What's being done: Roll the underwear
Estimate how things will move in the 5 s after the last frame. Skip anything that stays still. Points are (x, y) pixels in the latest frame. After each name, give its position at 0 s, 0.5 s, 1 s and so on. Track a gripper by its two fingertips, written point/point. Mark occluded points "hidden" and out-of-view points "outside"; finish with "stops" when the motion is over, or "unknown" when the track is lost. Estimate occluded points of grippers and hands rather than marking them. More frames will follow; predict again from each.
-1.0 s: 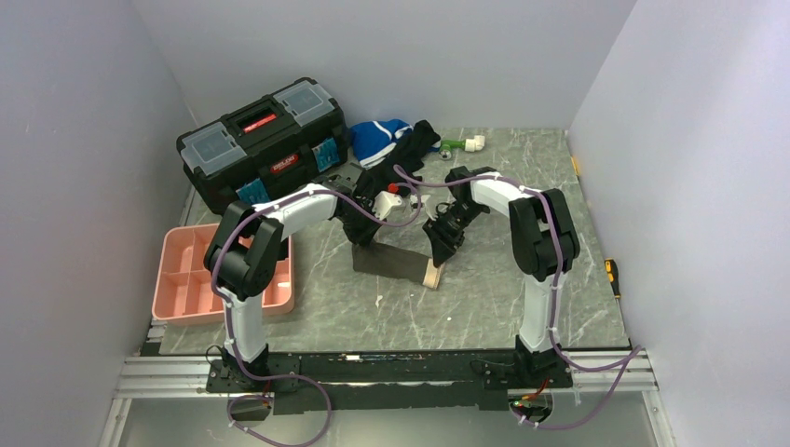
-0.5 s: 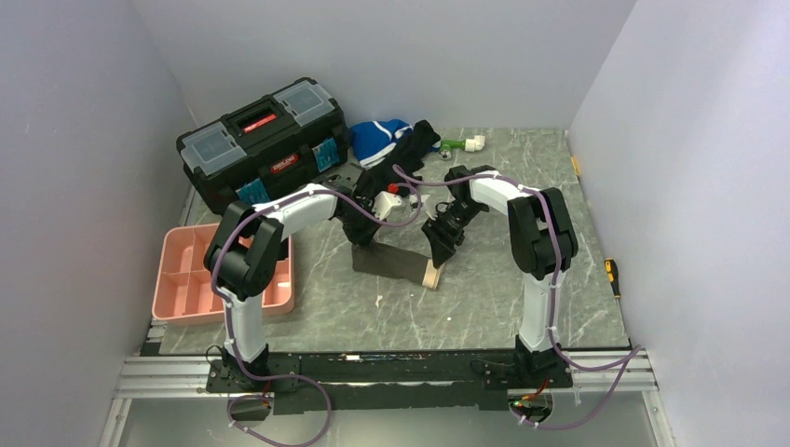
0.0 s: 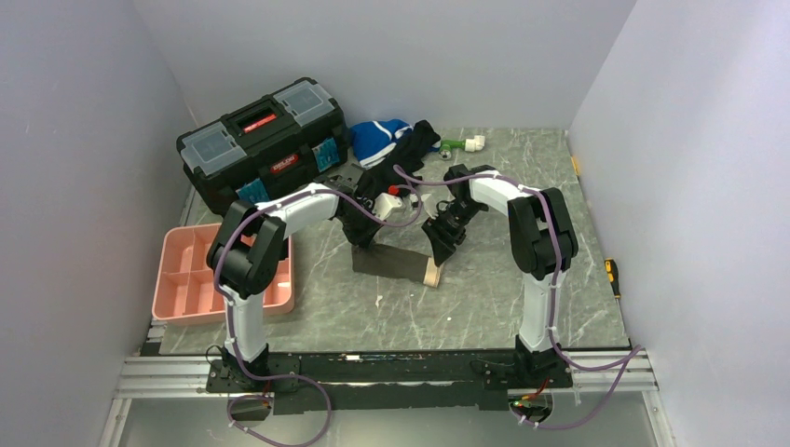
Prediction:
robot's left gripper: (367, 248)/(367, 248) (368, 250)/(368, 250) (368, 250)/(368, 250) (368, 250)/(368, 250) (368, 250)/(368, 250) (368, 250)/(368, 250) (368, 250)/(368, 250) (366, 248)/(368, 250) (355, 236)/(360, 241) (362, 236)/(368, 243) (375, 251)/(379, 256)

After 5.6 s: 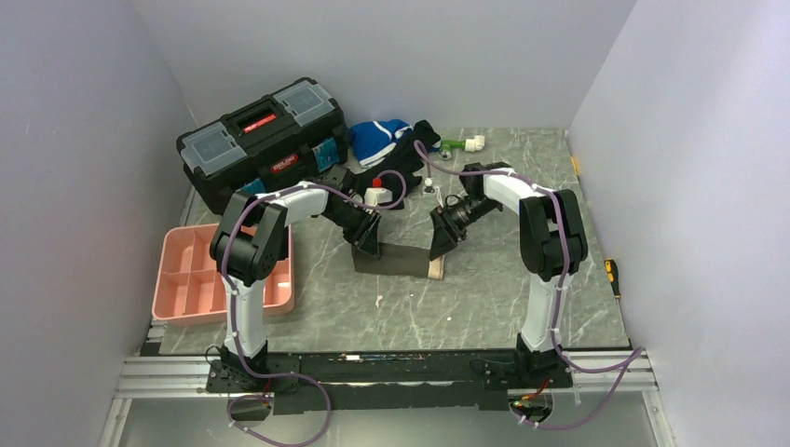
robot's left gripper: (374, 252)/(379, 256) (374, 252)/(379, 256) (374, 252)/(379, 256) (373, 252)/(379, 257) (373, 252)/(378, 257) (372, 252)/(378, 257) (372, 252)/(378, 257) (372, 252)/(378, 257) (371, 250)/(380, 258) (369, 234)/(380, 247) (366, 252)/(378, 264)
robot's right gripper: (429, 259)/(433, 254) (424, 280)/(427, 275) (428, 284)/(431, 281) (428, 264)/(430, 260) (429, 257)/(432, 258) (430, 251)/(434, 253) (430, 247)/(433, 249) (431, 247)/(434, 251) (437, 240)/(440, 242) (445, 244)/(448, 244) (446, 244)/(448, 243)

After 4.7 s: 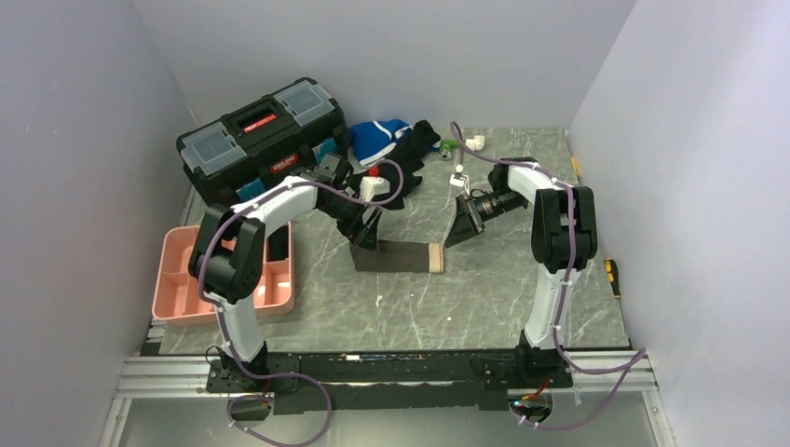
robot's left gripper: (367, 238)/(378, 251) (367, 239)/(380, 251) (380, 196)/(396, 218) (419, 212)/(430, 235) (435, 245)/(444, 267) (432, 257)/(437, 280) (404, 314)/(398, 339) (400, 263)/(402, 287) (396, 261)/(403, 279) (409, 279)/(411, 302) (406, 287)/(405, 313)
robot's right gripper: (445, 245)/(448, 244) (447, 243)/(449, 241) (457, 234)/(460, 230) (469, 228)/(474, 224) (488, 226)/(494, 224) (487, 229)/(492, 228) stops

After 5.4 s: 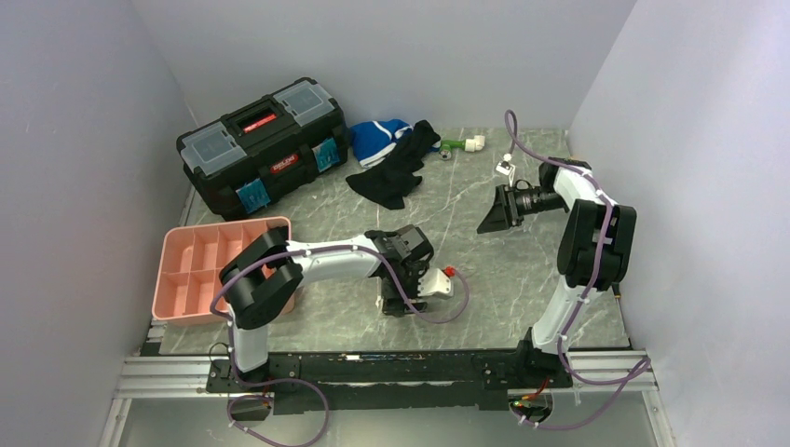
robot's left gripper: (402, 290)/(399, 316) (398, 278)/(397, 311) (373, 244)/(380, 279) (325, 204)/(343, 237) (301, 201)/(325, 228) (301, 218)/(324, 242) (302, 220)/(326, 243) (303, 221)/(326, 244) (305, 221)/(327, 244) (304, 225)/(326, 249) (291, 229)/(314, 253)
robot's right gripper: (478, 230)/(483, 228) (473, 229)/(481, 224) (462, 230)/(483, 207) (463, 219)/(485, 189) (440, 256)/(453, 225) (417, 312)/(414, 277) (409, 322)/(403, 294) (406, 314)/(401, 294) (405, 309)/(402, 299) (405, 306)/(404, 299) (402, 286)/(402, 283)

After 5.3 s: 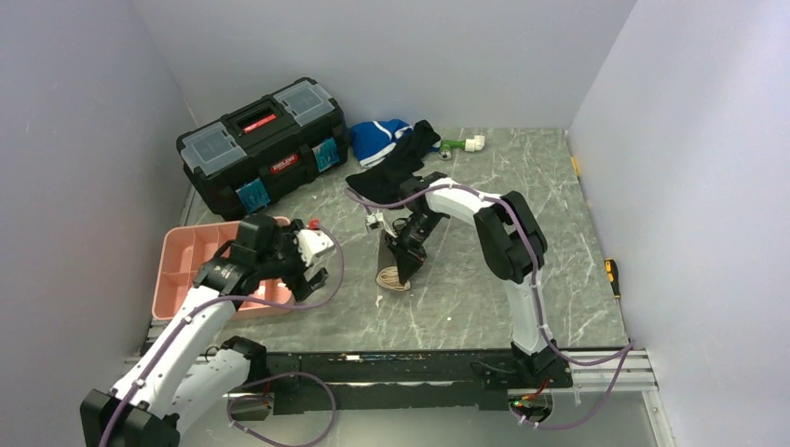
robot's left gripper: (309, 250)/(325, 282) (363, 262)/(366, 296) (386, 264)/(387, 298) (387, 265)/(390, 298) (390, 265)/(391, 300) (394, 271)/(394, 303) (396, 284)/(396, 295) (395, 291)/(395, 294) (390, 286)/(390, 289) (394, 281)/(394, 282) (397, 284)/(397, 284)
robot's right gripper: (401, 283)/(400, 281) (401, 286)/(400, 284) (403, 289)/(403, 288) (406, 290)/(406, 289) (406, 290)/(405, 289) (405, 290)/(405, 289) (405, 290)/(405, 289) (406, 291)/(405, 287) (417, 273)/(417, 266) (436, 265)/(439, 256) (438, 264)/(443, 251)

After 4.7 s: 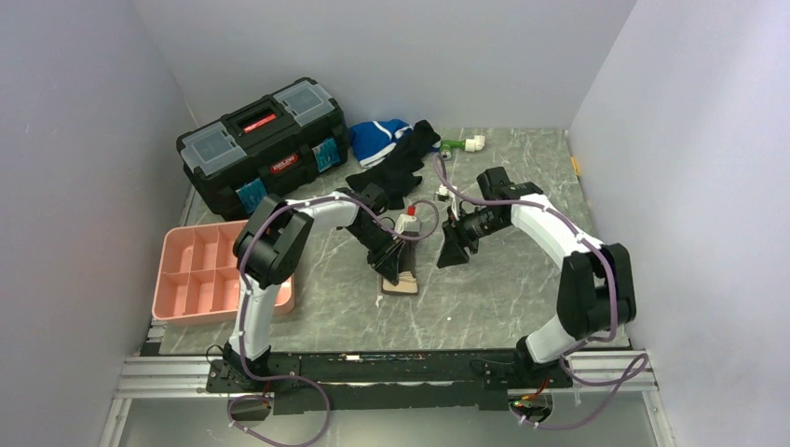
robot's left gripper: (397, 282)/(398, 283) (397, 285)/(398, 286) (397, 285)/(398, 286) (397, 286)/(398, 286) (397, 286)/(398, 286) (397, 287)/(398, 287) (397, 286)/(398, 286) (392, 284)/(395, 283) (368, 275)/(374, 277) (325, 254)/(335, 259) (299, 247)/(312, 259)
robot's right gripper: (438, 265)/(441, 254) (426, 274)/(430, 257) (408, 307)/(406, 287) (410, 305)/(407, 288) (410, 303)/(407, 284) (409, 295)/(407, 280) (409, 292)/(407, 283) (409, 293)/(408, 285) (410, 296)/(408, 289) (410, 298)/(409, 293) (402, 288)/(402, 286)

